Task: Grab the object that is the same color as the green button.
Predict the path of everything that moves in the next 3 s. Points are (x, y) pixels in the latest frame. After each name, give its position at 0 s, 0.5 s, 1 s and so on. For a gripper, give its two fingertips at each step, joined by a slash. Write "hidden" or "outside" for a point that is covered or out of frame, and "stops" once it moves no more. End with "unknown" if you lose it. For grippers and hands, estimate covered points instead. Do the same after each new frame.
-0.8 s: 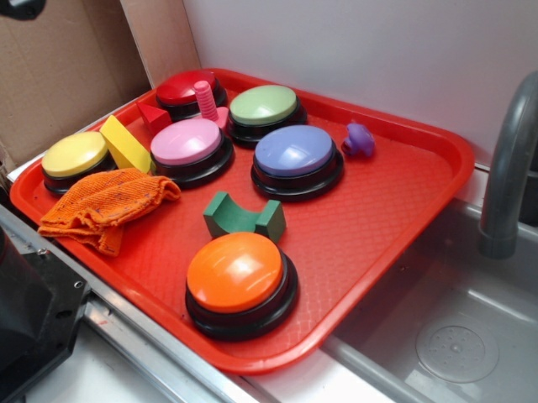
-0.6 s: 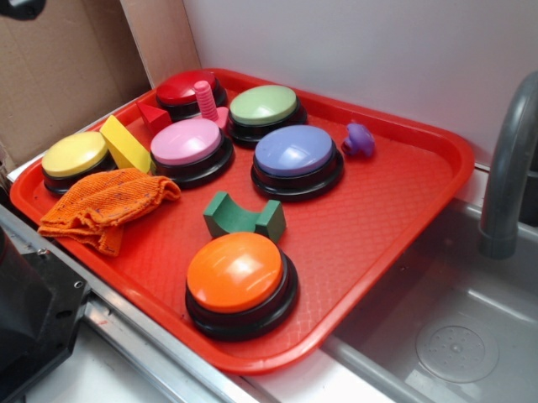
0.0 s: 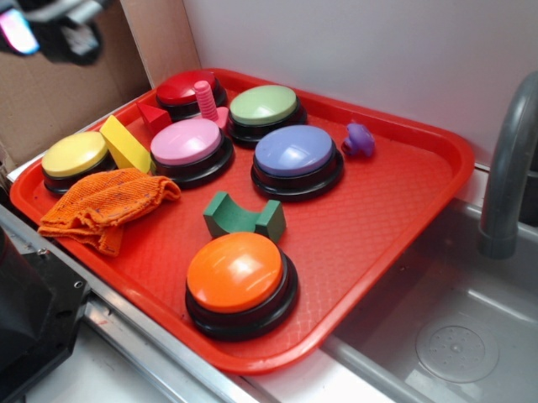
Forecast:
green arch block: (245, 220) (245, 220) (245, 220) (245, 220) (241, 219) (231, 215) (225, 213)
robot's right gripper: (39, 57)/(86, 63) (115, 132)/(180, 135) (161, 183)/(222, 184) (189, 206)/(244, 205) (204, 215)/(251, 214) (216, 216)/(241, 216) (197, 169)/(222, 170)

